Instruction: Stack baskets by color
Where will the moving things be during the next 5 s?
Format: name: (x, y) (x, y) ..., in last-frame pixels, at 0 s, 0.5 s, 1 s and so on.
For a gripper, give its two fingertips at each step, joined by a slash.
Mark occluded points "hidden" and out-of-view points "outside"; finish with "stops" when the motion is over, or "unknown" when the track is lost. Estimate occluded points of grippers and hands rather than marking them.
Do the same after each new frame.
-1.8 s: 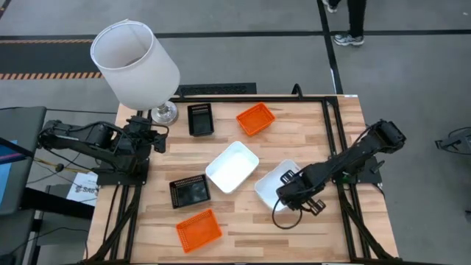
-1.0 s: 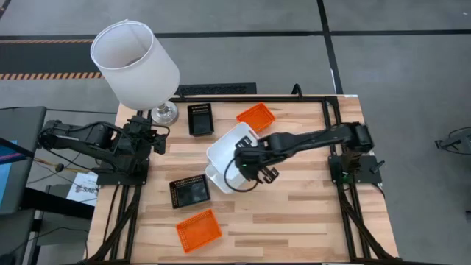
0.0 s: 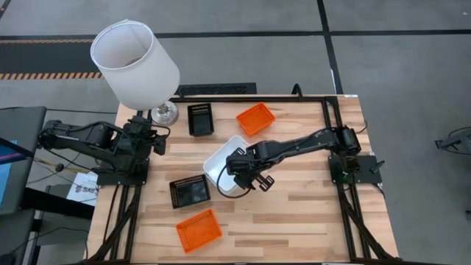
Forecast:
white plastic basket: (230, 162) (229, 161) (230, 163) (231, 164) (231, 164) (235, 163) (254, 154) (268, 144) (281, 134) stops
white plastic basket: (232, 167) (232, 167) (232, 167) (232, 167) (232, 167) (236, 165) (254, 157) (268, 148) (281, 138) stops
robot's left gripper: (157, 132)/(167, 136) (157, 132)/(167, 136) (158, 132)/(167, 136) (163, 141)/(172, 145) (167, 146)/(176, 152) (166, 146)/(175, 152) (166, 146)/(175, 152) (166, 146)/(175, 152) (166, 150)/(174, 157) stops
robot's right gripper: (247, 174)/(247, 174) (247, 171)/(245, 169) (248, 173)/(243, 164) (230, 164)/(229, 151) (241, 151)/(246, 141) (260, 155)/(263, 145) (278, 139)/(282, 129) (301, 108)/(305, 98) (279, 103)/(289, 95) (242, 121)/(250, 113) (244, 129)/(251, 121)

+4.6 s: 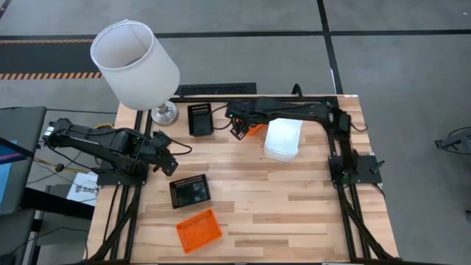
black perforated basket: (190, 191) (190, 191) (190, 191) (190, 191) (190, 191) (190, 191) (190, 189) (191, 186) (199, 145) (196, 107) (197, 106)
orange perforated basket: (254, 119) (254, 118) (249, 128) stops
robot's left gripper: (167, 153)/(174, 160) (167, 153)/(174, 160) (167, 152)/(174, 159) (166, 157)/(173, 164) (163, 160)/(170, 167) (159, 161)/(167, 167) (159, 159)/(167, 166) (160, 159)/(167, 166) (160, 156)/(168, 163) stops
robot's right gripper: (242, 124)/(250, 116) (244, 130)/(250, 123) (244, 153)/(248, 144) (236, 154)/(242, 144) (204, 170)/(207, 159) (196, 179)/(198, 168) (201, 181)/(203, 172) (206, 177)/(206, 176) (216, 143)/(217, 143) (210, 115)/(210, 115) (208, 112)/(208, 112)

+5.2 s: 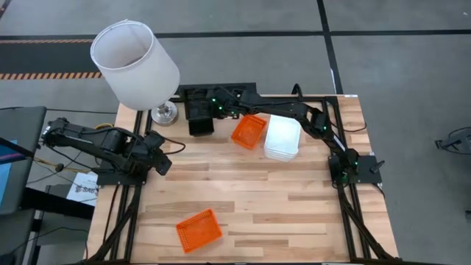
black perforated basket: (198, 105) (200, 110) (199, 117) stops
robot's right gripper: (209, 113)/(209, 113) (212, 114)/(212, 114) (208, 122)/(209, 122) (208, 121)/(210, 121) (207, 121)/(212, 120) (206, 161)/(211, 156) (204, 196)/(209, 189) (208, 214)/(213, 207) (212, 221)/(218, 214) stops

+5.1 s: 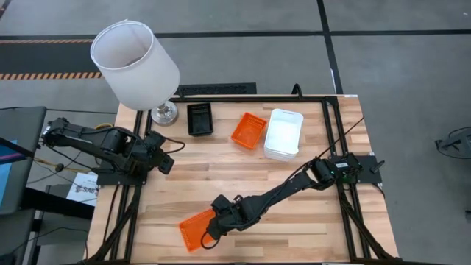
orange perforated basket: (201, 230) (204, 221) (208, 213) (227, 157) (249, 109) (258, 101) (253, 112) (252, 119) (251, 123) (251, 125) (251, 127)
robot's left gripper: (163, 156)/(172, 162) (163, 156)/(172, 161) (163, 156)/(172, 161) (164, 155)/(172, 161) (168, 151)/(176, 157) (169, 144)/(178, 148) stops
robot's right gripper: (215, 221)/(221, 214) (219, 215)/(219, 215) (212, 201)/(212, 200) (230, 150)/(230, 149) (261, 86)/(261, 85) (259, 88)/(260, 87) (255, 103)/(255, 103) (254, 109)/(254, 109) (254, 112)/(254, 111) stops

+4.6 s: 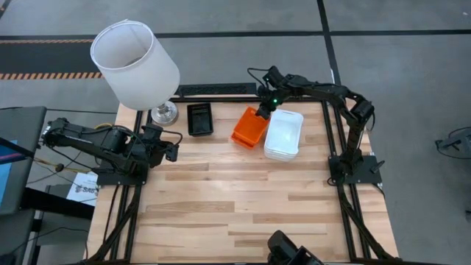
robot's left gripper: (169, 143)/(178, 146) (169, 143)/(178, 146) (170, 143)/(179, 145) (179, 129)/(186, 134) (165, 110)/(168, 121) (155, 128)/(152, 139) (175, 149)/(174, 158) (185, 156)/(183, 165) (184, 153)/(184, 162) stops
robot's right gripper: (255, 115)/(255, 114) (254, 115)/(256, 113) (251, 106)/(254, 101) (255, 81)/(257, 75) (298, 93)/(297, 83) (318, 122)/(316, 113) (306, 141)/(303, 133) (296, 149)/(294, 141) (292, 149)/(293, 141) (291, 151)/(292, 142) (291, 153)/(291, 144)

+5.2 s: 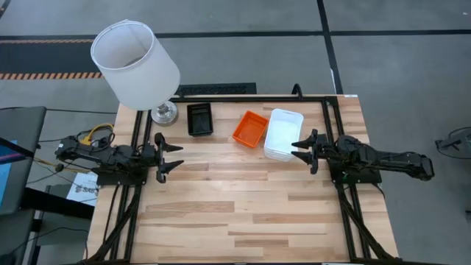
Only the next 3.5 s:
robot's left gripper: (184, 150)/(184, 161) (184, 153)/(184, 164) (184, 167)/(181, 179) stops

